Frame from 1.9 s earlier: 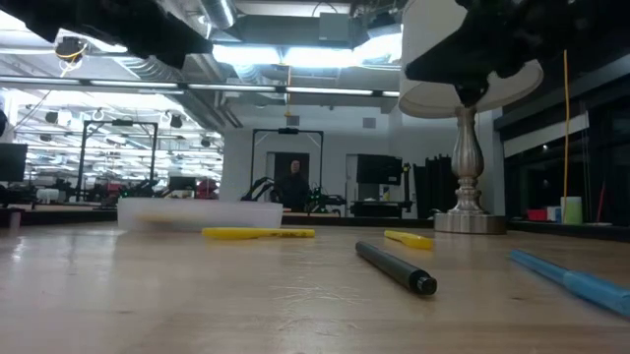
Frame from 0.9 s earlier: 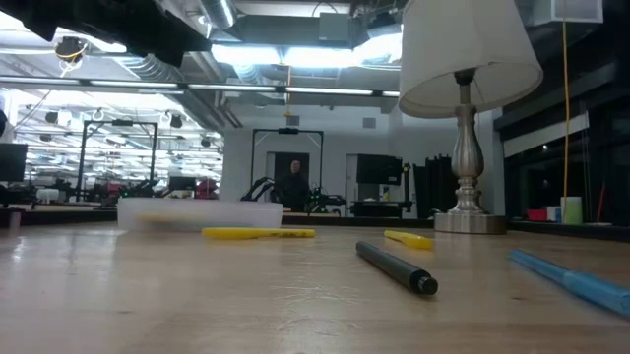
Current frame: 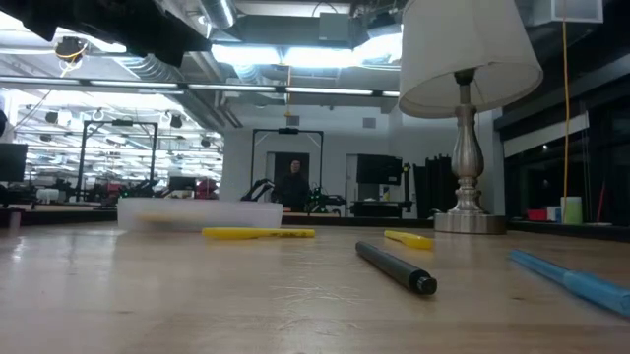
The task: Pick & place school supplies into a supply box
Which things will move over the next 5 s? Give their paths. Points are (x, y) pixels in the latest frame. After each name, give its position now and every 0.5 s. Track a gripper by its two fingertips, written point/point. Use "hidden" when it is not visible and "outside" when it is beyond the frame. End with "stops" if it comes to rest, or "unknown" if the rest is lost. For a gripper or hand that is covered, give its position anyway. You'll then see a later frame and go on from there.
black pen: hidden hidden hidden hidden hidden hidden hidden hidden (604, 134) (528, 137) (428, 102)
robot's left gripper: (209, 46)/(209, 45) (209, 46)/(209, 45) (209, 45)/(209, 45) (210, 45)/(209, 45) (210, 45)/(209, 45) (211, 40)/(211, 40) (212, 39)/(211, 38) (214, 29)/(214, 29) (214, 30)/(214, 29) (214, 30)/(214, 29) (213, 36)/(212, 35)
robot's right gripper: outside outside outside outside outside outside outside outside outside (521, 145)/(522, 146) (413, 93)/(412, 94)

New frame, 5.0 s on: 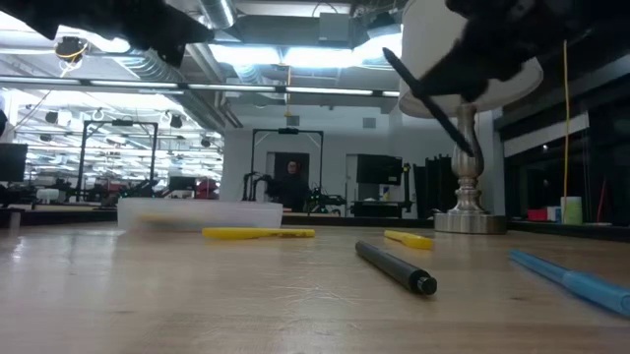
black pen: (428, 102) (378, 95) (348, 78) (313, 66) (279, 54) (275, 46) (270, 51) (269, 51) (257, 54) (236, 77) (222, 122)
robot's left gripper: (213, 36)/(212, 35) (211, 40)/(211, 40) (221, 31)/(218, 27) (260, 26)/(256, 13) (271, 22)/(264, 5) (271, 11)/outside (271, 12)/outside (271, 13)/(270, 12) (262, 14)/(261, 12) (240, 46)/(240, 45) (241, 90)/(241, 89)
robot's right gripper: (413, 93)/(412, 94) (369, 85)/(369, 86) (340, 66)/(340, 67) (293, 50)/(292, 51) (275, 42)/(274, 43) (270, 32)/(270, 34) (266, 39)/(266, 40) (266, 38)/(266, 41) (281, 33)/(280, 37) (320, 58)/(320, 59) (338, 96)/(338, 97)

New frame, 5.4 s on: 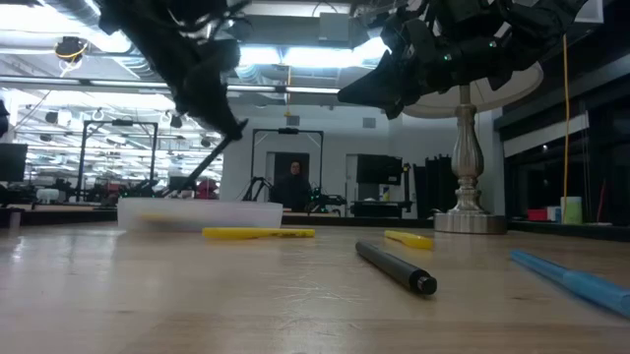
black pen: (212, 158) (203, 169) (199, 193) (202, 218) stops
robot's left gripper: (238, 137)/(238, 137) (226, 161)/(227, 161) (226, 161)/(227, 161) (227, 158)/(227, 158) (227, 113)/(227, 113) (215, 111)/(214, 110) (227, 88)/(226, 88) stops
robot's right gripper: (338, 97)/(338, 97) (338, 97)/(338, 97) (338, 97)/(338, 98) (338, 97)/(338, 99) (348, 120)/(347, 122) (365, 141)/(365, 142) (403, 168)/(403, 168) (412, 169)/(412, 169) (404, 210)/(405, 210) (395, 209)/(400, 211) (395, 225)/(406, 227)

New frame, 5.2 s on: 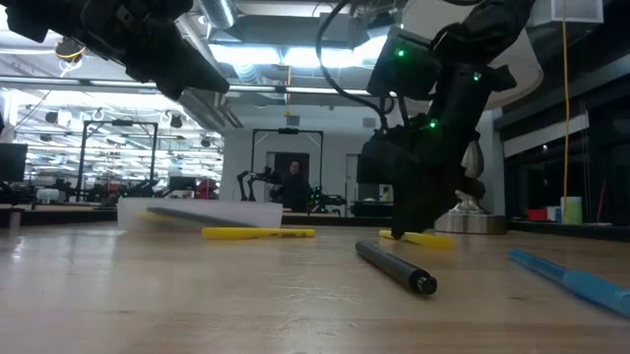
yellow highlighter: (417, 239) (426, 238) (430, 234) (424, 200) (393, 127) (372, 99) (356, 76) (354, 71) (349, 76) stops
robot's left gripper: (228, 87)/(228, 87) (228, 87)/(228, 87) (228, 87)/(228, 87) (228, 87)/(227, 86) (228, 86)/(227, 86) (233, 78)/(232, 78) (265, 44)/(266, 35) (311, 38)/(314, 25) (337, 36)/(343, 23) stops
robot's right gripper: (394, 238)/(405, 240) (410, 245)/(418, 244) (413, 244)/(415, 244) (404, 206)/(406, 206) (369, 124)/(370, 125) (353, 87)/(353, 89) (345, 55)/(344, 57) (344, 55)/(343, 57) (341, 62)/(341, 64) (341, 61)/(341, 63) (342, 55)/(341, 57)

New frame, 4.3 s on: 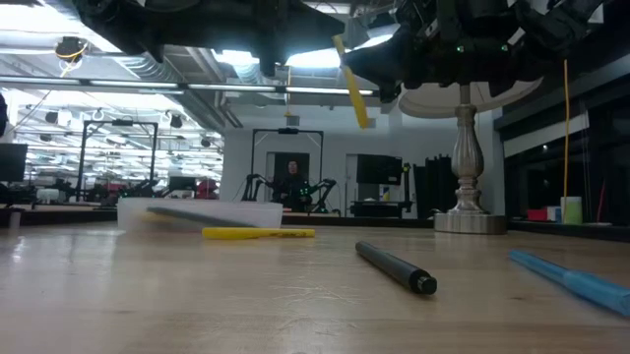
yellow highlighter: (349, 76) (349, 72) (343, 73) (337, 74) (331, 76) (283, 106) (236, 137) (202, 162) (186, 165) (184, 176) (186, 187)
robot's left gripper: (337, 37)/(343, 25) (337, 43)/(342, 30) (342, 30)/(343, 22) (343, 24)/(343, 23) (329, 37)/(329, 36) (282, 86)/(283, 85) (250, 111)/(250, 111) (224, 134)/(224, 134) (208, 142)/(208, 142) (205, 154)/(206, 155) (210, 168)/(211, 170)
robot's right gripper: (341, 61)/(341, 63) (342, 55)/(341, 57) (342, 55)/(341, 57) (343, 53)/(340, 57) (345, 48)/(341, 55) (342, 63)/(341, 69) (342, 66)/(342, 67) (341, 61)/(341, 62) stops

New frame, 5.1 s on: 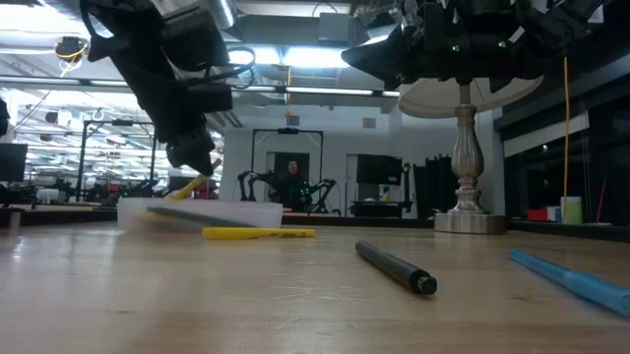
yellow highlighter: (187, 190) (185, 218) stops
robot's left gripper: (210, 170)/(211, 173) (224, 167)/(225, 170) (249, 143)/(249, 145) (249, 111)/(248, 111) (217, 92)/(216, 92) (204, 76)/(203, 75) (200, 60)/(199, 59) stops
robot's right gripper: (341, 58)/(341, 58) (341, 58)/(341, 58) (341, 57)/(341, 59) (342, 67)/(341, 68) (343, 77)/(343, 78) (382, 102)/(382, 102) (457, 74)/(457, 75) (515, 127)/(514, 127) (488, 150)/(481, 149) (544, 184)/(498, 176) (549, 229)/(502, 216)

